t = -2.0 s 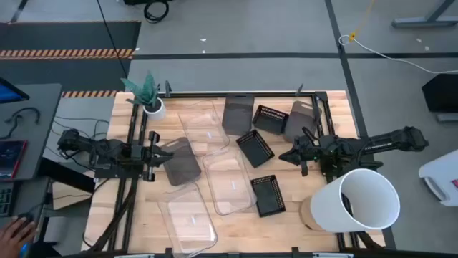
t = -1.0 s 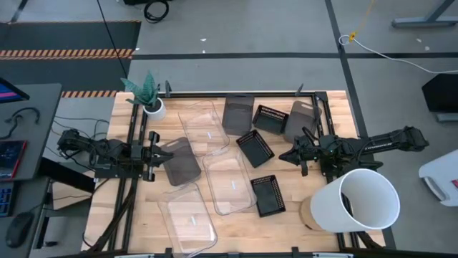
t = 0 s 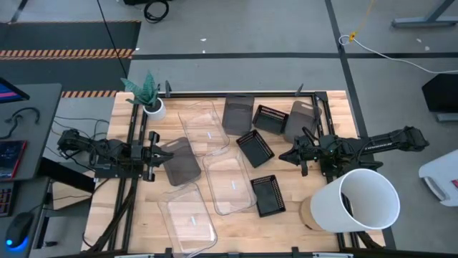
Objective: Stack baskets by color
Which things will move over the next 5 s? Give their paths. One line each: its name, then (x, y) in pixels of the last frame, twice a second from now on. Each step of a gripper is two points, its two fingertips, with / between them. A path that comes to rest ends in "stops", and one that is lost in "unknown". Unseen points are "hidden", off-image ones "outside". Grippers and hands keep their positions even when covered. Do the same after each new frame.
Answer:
robot's left gripper: (173, 155)/(173, 157) (173, 155)/(173, 157) (168, 175)/(167, 176) (162, 184)/(162, 184) (176, 186)/(176, 186) (181, 191)/(181, 191) (187, 200)/(187, 200) (199, 204)/(199, 205) (184, 192)/(184, 193) (168, 190)/(170, 195) (168, 183)/(172, 191)

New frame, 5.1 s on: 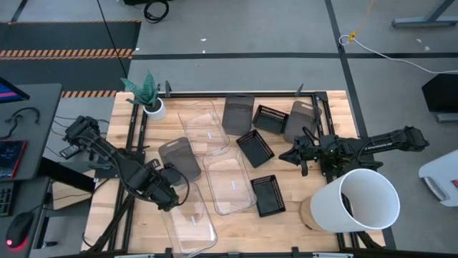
clear plastic basket: (188, 219) (188, 219) (188, 219) (188, 219) (187, 220) (187, 221) (193, 216) (210, 182) (224, 171) (225, 174) (230, 176)
robot's left gripper: (167, 182)/(172, 191) (165, 187)/(169, 194) (164, 189)/(168, 196) (170, 194)/(173, 200) (169, 197)/(171, 201) (167, 199)/(167, 199) (173, 191)/(173, 191) (187, 153)/(187, 153) (202, 147)/(202, 147) (208, 150)/(208, 150) (213, 149)/(213, 149)

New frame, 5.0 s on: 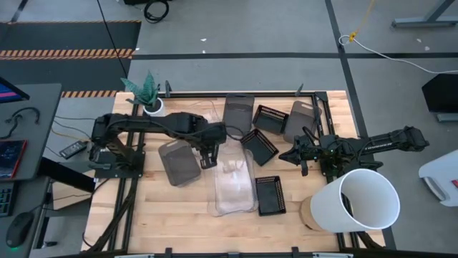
clear plastic basket: (230, 176) (228, 181) (226, 186) (223, 190) (220, 194) (219, 198) stops
clear plastic basket: (234, 181) (230, 183) (227, 186) (223, 190) (220, 194) (219, 198) (219, 202) stops
robot's left gripper: (213, 149)/(213, 149) (217, 154)/(217, 154) (219, 155)/(218, 162) (222, 155)/(221, 164) (222, 162)/(222, 162) (220, 168)/(220, 168) (220, 168)/(219, 173) (211, 155)/(209, 164) (206, 150)/(206, 157) (216, 141)/(217, 151) (215, 145)/(217, 155)

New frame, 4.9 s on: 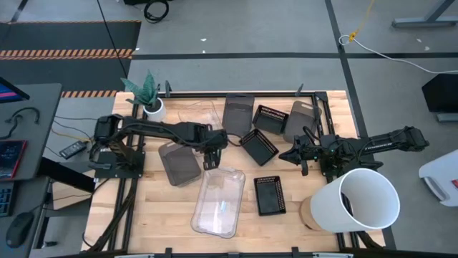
clear plastic basket: (203, 128) (203, 128) (203, 128) (203, 126) (204, 125) (208, 121) (211, 121) (215, 138) (219, 156) (220, 162) (218, 171)
robot's left gripper: (215, 145)/(217, 156) (214, 146)/(216, 153) (213, 148)/(215, 155) (214, 152)/(214, 153) (211, 152)/(211, 152) (211, 147)/(211, 147) (219, 146)/(219, 146) (218, 168)/(218, 168) (211, 189)/(211, 189) (209, 198)/(209, 198) (205, 206)/(205, 206)

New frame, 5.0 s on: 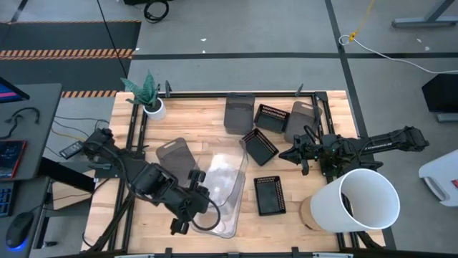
clear plastic basket: (218, 171) (218, 181) (214, 188) (216, 188) (216, 189) (216, 190) (217, 192) (218, 199) stops
robot's left gripper: (205, 206)/(205, 206) (199, 219)/(199, 219) (194, 227)/(194, 227) (200, 225)/(200, 226) (204, 224)/(204, 225) (204, 226)/(204, 226) (204, 226)/(204, 228) (207, 221)/(204, 233) (212, 203)/(209, 213) (205, 182)/(204, 187) (215, 172)/(215, 176)

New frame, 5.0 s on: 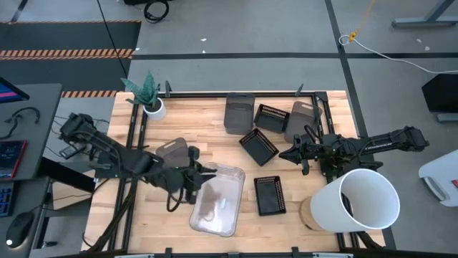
robot's left gripper: (217, 171)/(216, 175) (210, 156)/(210, 158) (195, 152)/(195, 152) (195, 155)/(195, 155) (185, 144)/(185, 144) (176, 149)/(176, 150) stops
robot's right gripper: (278, 156)/(278, 156) (278, 156)/(278, 156) (279, 154)/(279, 153) (280, 148)/(280, 147) (281, 131)/(281, 131) (283, 134)/(283, 133) (297, 141)/(299, 138) (298, 144)/(301, 137) (295, 143)/(298, 138) (295, 144)/(296, 143) (296, 144)/(296, 144)

